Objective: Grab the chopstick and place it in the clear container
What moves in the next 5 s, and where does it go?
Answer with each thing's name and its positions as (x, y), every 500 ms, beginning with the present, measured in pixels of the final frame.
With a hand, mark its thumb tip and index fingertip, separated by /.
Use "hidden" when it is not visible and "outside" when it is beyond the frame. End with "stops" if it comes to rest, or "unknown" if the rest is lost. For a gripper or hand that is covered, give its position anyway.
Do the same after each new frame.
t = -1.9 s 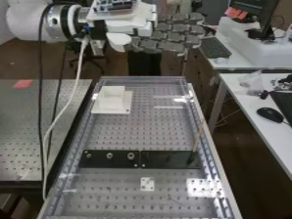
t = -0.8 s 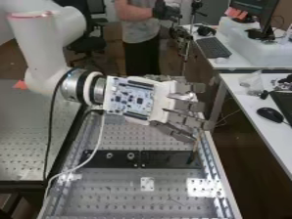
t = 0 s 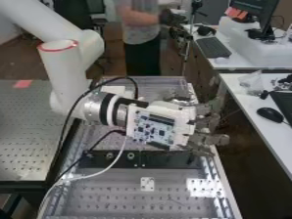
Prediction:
five-fingered robot hand: (189, 98)/(221, 98) (190, 112)/(218, 113) (190, 121)/(214, 122) (191, 123)/(211, 124) (193, 123)/(211, 126) (194, 124)/(210, 128) (194, 126)/(207, 130) (194, 129)/(204, 131) (193, 132)/(200, 132) (193, 135)/(199, 133) (193, 136)/(199, 133)
human hand (black glove) on the left: (179, 25)/(187, 21) (182, 30)/(188, 32) (183, 31)/(188, 36) (184, 31)/(189, 36) (184, 31)/(190, 36) (185, 32)/(190, 37) (185, 33)/(191, 37) (186, 33)/(191, 37) stops

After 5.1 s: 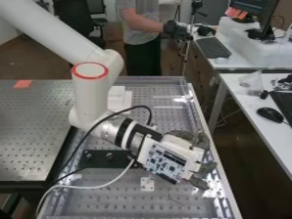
wooden chopstick: (195, 138) (198, 127) (200, 116) (185, 73) (175, 63) hidden hidden (161, 76) (159, 83) (160, 84) (163, 88)
five-fingered robot hand: (193, 136)/(199, 133) (195, 124)/(201, 122) (197, 112)/(204, 110) (182, 69)/(189, 68) (169, 58)/(176, 58) (163, 59)/(170, 59) (162, 66)/(168, 66) (160, 73)/(166, 74) (159, 80)/(165, 81) (160, 80)/(166, 82) (161, 79)/(173, 82)
human hand (black glove) on the left: (188, 34)/(191, 37) (186, 21)/(190, 24) (184, 8)/(188, 11) (178, 5)/(182, 7) (173, 6)/(177, 9) (172, 7)/(175, 11) (173, 9)/(174, 14) (174, 12)/(172, 18) (175, 16)/(172, 22) stops

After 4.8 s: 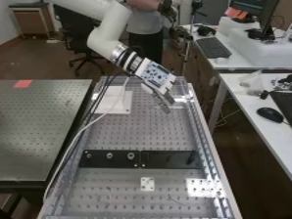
wooden chopstick: (161, 84) (167, 95) stops
five-fingered robot hand: (161, 80)/(167, 81) (162, 77)/(182, 82) (165, 56)/(185, 60) (167, 37)/(189, 42) (169, 28)/(195, 36) (174, 24)/(204, 32) (176, 24)/(207, 33) (177, 24)/(211, 33) (177, 23)/(211, 32) (177, 22)/(210, 29) (177, 22)/(209, 29)
human hand (bare) on the right: outside outside outside outside (179, 32)/(186, 31) (203, 52)/(215, 47) (203, 52)/(215, 46) (203, 52)/(215, 47) (203, 52)/(214, 48) (204, 54)/(214, 46) (203, 51)/(213, 44)

